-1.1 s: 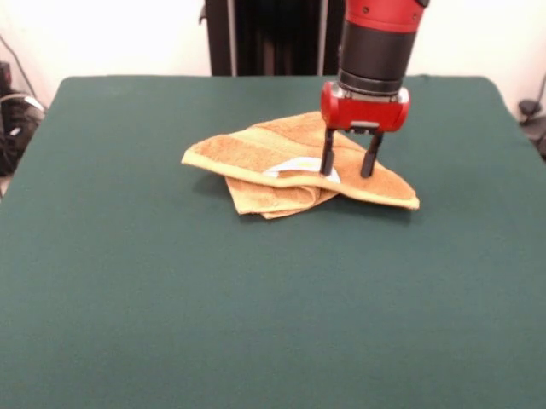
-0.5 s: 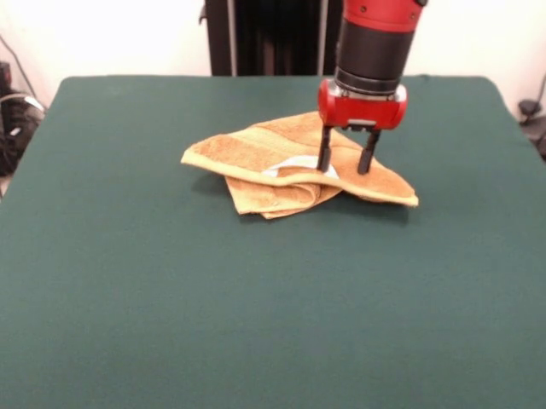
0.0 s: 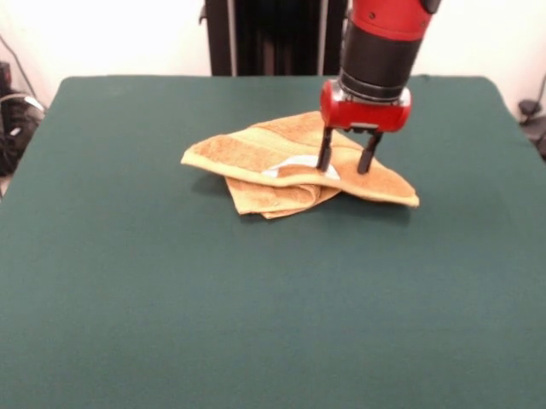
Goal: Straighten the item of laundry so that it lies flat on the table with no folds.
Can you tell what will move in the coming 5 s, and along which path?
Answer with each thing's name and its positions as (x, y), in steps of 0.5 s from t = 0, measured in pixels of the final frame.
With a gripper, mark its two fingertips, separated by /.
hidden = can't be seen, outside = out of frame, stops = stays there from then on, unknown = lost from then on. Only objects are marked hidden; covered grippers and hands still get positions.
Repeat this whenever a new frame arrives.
gripper: (360, 170)/(330, 168) (359, 180)/(329, 177) (350, 180)/(319, 176) (343, 180)/(312, 176) (338, 195)/(308, 191) (332, 206)/(302, 202) (331, 207)/(302, 203) (329, 212)/(300, 207) (328, 212)/(300, 208) (315, 213)/(315, 213) (315, 213)/(315, 213)

